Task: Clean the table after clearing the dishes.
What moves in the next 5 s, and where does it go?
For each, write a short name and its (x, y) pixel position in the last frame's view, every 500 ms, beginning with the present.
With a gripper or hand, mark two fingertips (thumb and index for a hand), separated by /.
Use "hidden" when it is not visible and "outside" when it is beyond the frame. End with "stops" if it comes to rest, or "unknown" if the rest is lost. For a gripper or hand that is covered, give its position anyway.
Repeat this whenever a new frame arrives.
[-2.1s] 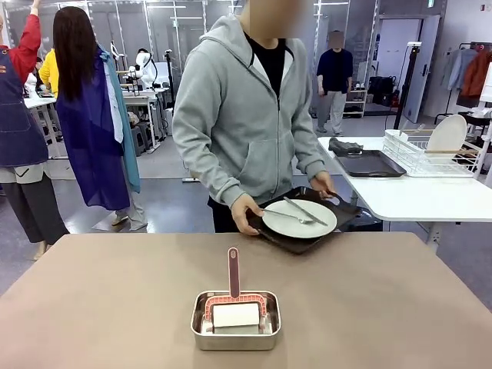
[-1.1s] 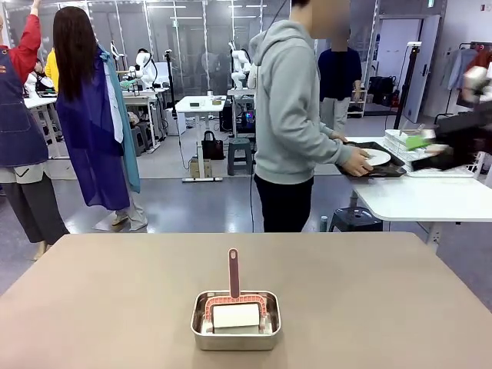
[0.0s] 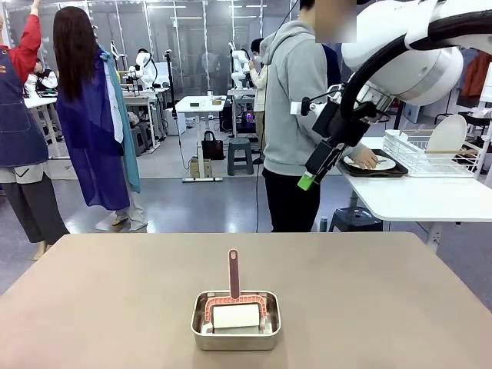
pink lint roller: (235, 298) (235, 298) (235, 298) (235, 298) (235, 298) (235, 298) (235, 298) (235, 299) (231, 281) (225, 250) (256, 200)
metal knife: (369, 159) (369, 160) (369, 160) (369, 160) hidden hidden hidden hidden hidden hidden (400, 127)
dark gray cloth: (345, 146) (345, 146) (345, 146) (345, 146) hidden hidden (363, 130) (362, 126) hidden hidden hidden
hand on the left: (376, 159)/(374, 167) (358, 166)/(354, 174) (371, 155)/(366, 162) (368, 159)/(365, 165) outside outside outside outside outside outside (391, 115)/(395, 119)
robot's right gripper: (315, 183)/(302, 187) (308, 179)/(299, 185) (266, 196)/(269, 206) (245, 219)/(251, 228) (236, 241)/(238, 247) (236, 254)/(239, 257) (235, 270)/(235, 272) (237, 273)/(237, 274) (236, 271)/(236, 272) (233, 226)/(231, 227) (272, 174)/(267, 171)

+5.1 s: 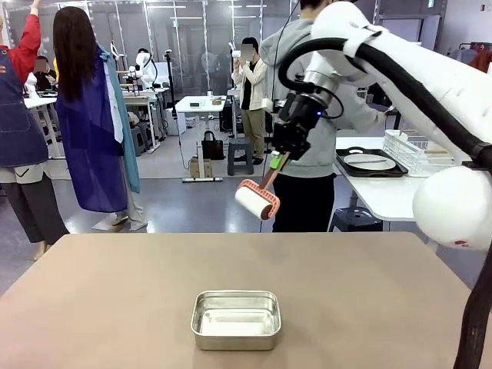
pink lint roller: (262, 190) (282, 222) (302, 254) (306, 258) (303, 253) (302, 261) (304, 268) (309, 273) (340, 272) (377, 272) (411, 272)
metal fork: (367, 161) (367, 161) (367, 161) (367, 154) (367, 136) (367, 118) hidden hidden hidden (391, 118) (395, 129)
dark gray cloth: hidden hidden hidden hidden hidden (363, 123) (360, 121) (358, 120) (359, 121) (351, 124) (346, 128)
hand on the left: (391, 115)/(395, 119) (382, 132)/(382, 138) (372, 150)/(369, 157) (369, 150)/(365, 157) (368, 132)/(367, 138) (368, 120)/(366, 127) outside outside outside (392, 111)/(391, 120) (397, 117)/(395, 126)
robot's right gripper: (280, 172)/(275, 169) (301, 198)/(296, 194) (329, 242)/(324, 237) (325, 235)/(320, 230) (324, 235)/(320, 230) (322, 251)/(317, 247) (319, 258)/(314, 253) (326, 263)/(321, 258) (358, 263)/(353, 259) (401, 262)/(395, 258) (436, 259)/(428, 256)

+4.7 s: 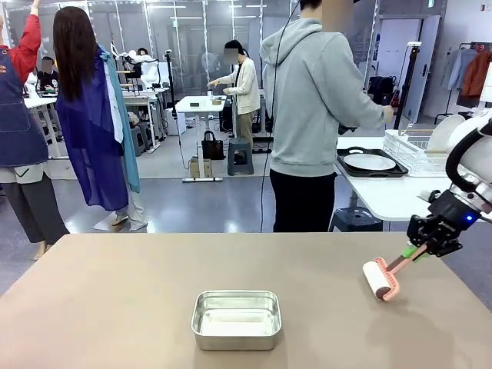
pink lint roller: (391, 272) (423, 269) (441, 252) (445, 242) (446, 242) (447, 243) (375, 224) (301, 238) (284, 240) (260, 250) (246, 269)
white plate: (370, 161) (370, 161) (370, 161) (369, 160) (366, 151) (363, 143) (362, 142) (383, 136) (432, 114) (443, 131) (439, 139)
metal fork: (391, 118) (397, 134) (397, 139) stops
dark gray cloth: (347, 125) (345, 131) (342, 136) hidden hidden hidden hidden hidden (357, 141) (351, 143) (348, 145)
hand on the left: (392, 111)/(391, 120) (397, 119)/(395, 128) (391, 129)/(387, 137) (379, 160)/(373, 168) (373, 149)/(369, 157) (367, 138)/(364, 147) (368, 138)/(367, 146) (380, 133)/(379, 141) (428, 116)/(427, 124) (453, 116)/(443, 129) (454, 126)/(447, 136)
robot's right gripper: (414, 261)/(408, 257) (448, 258)/(440, 255) (464, 233)/(455, 230) (468, 224)/(459, 222) (468, 225)/(459, 223) (468, 225)/(459, 223) (400, 197)/(393, 198) (306, 210)/(303, 215) (287, 212)/(285, 217) (271, 216)/(270, 221) (247, 243)/(246, 249)

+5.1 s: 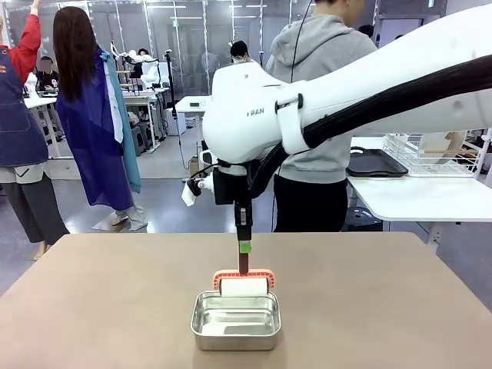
pink lint roller: (244, 273) (241, 280) (237, 294) stops
hand on the left: (454, 128)/(447, 138) (431, 157)/(424, 167) (350, 189)/(346, 196) (316, 192)/(324, 196) (319, 193)/(326, 196) (311, 196)/(319, 199) (295, 197)/(304, 201) outside (181, 209)/(178, 215) (195, 215)/(193, 220) (213, 224)/(210, 230)
hand on the right: outside outside outside outside outside outside (310, 181)/(310, 186) (288, 198)/(290, 205) (261, 210)/(263, 217) (272, 219)/(274, 227) (294, 227)/(298, 233)
robot's right gripper: (246, 246)/(246, 251) (241, 254)/(241, 259) (235, 266)/(235, 270) (237, 263)/(236, 276) (238, 256)/(237, 273) (245, 253)/(243, 272) (240, 252)/(238, 272) (240, 253)/(237, 271) (289, 232)/(276, 230) (339, 242)/(324, 221) (343, 239)/(327, 222)

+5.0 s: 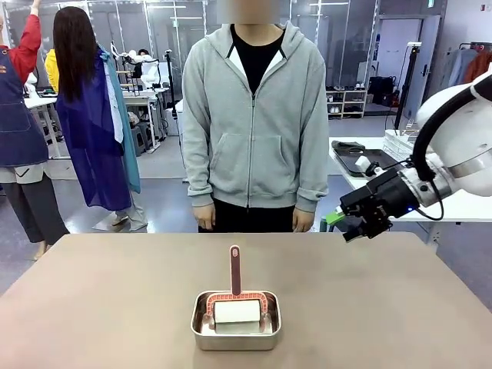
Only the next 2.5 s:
hand on the left: (213, 224)/(210, 230) (197, 225)/(193, 232) (191, 228)/(188, 234) stops
hand on the right: (294, 227)/(298, 233) (279, 228)/(283, 234) (273, 228)/(277, 234) stops
robot's right gripper: (343, 239)/(327, 222) (441, 235)/(436, 205) outside outside stops

